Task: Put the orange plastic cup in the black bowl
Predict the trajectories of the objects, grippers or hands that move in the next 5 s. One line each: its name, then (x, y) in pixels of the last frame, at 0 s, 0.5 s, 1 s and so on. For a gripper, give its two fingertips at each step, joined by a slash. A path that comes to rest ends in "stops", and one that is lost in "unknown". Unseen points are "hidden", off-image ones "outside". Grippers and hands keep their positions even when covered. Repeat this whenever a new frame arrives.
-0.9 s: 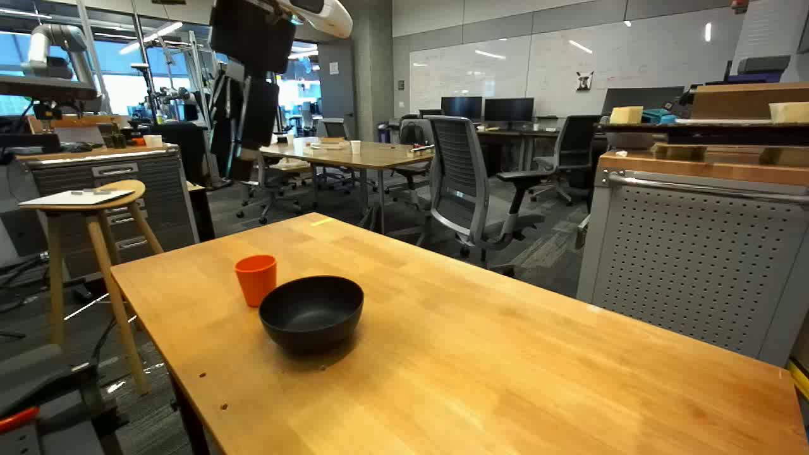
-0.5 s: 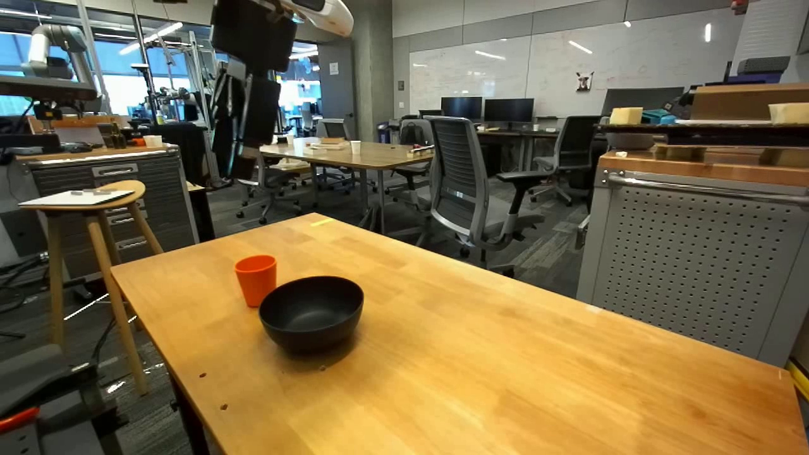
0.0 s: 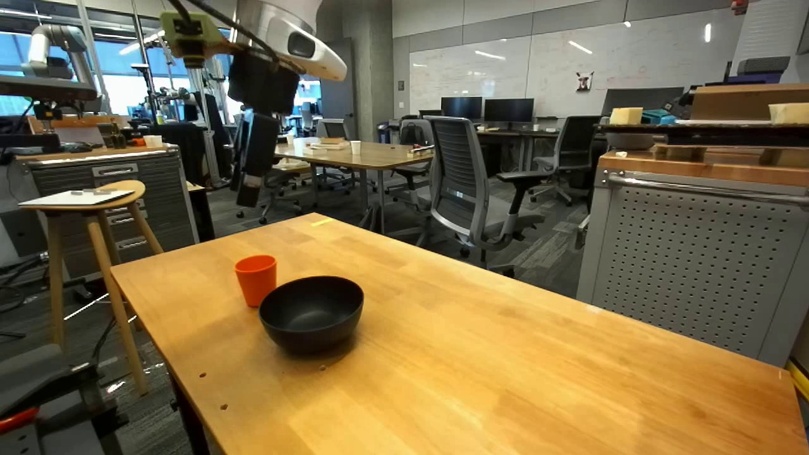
orange plastic cup: (257, 281) (257, 281) (257, 281) (257, 281) (257, 281) (259, 282) (282, 253) (299, 255) (304, 277) (303, 298) (305, 303)
gripper: (247, 206)/(239, 194) (245, 248)/(239, 240) (255, 265)/(246, 257) (263, 279)/(253, 271) (266, 282)/(259, 277) (264, 278)/(263, 278) (281, 252)/(280, 251) (296, 218)/(297, 218) (295, 276)/(296, 275) (295, 291)/(296, 290) (303, 287)/(309, 275)

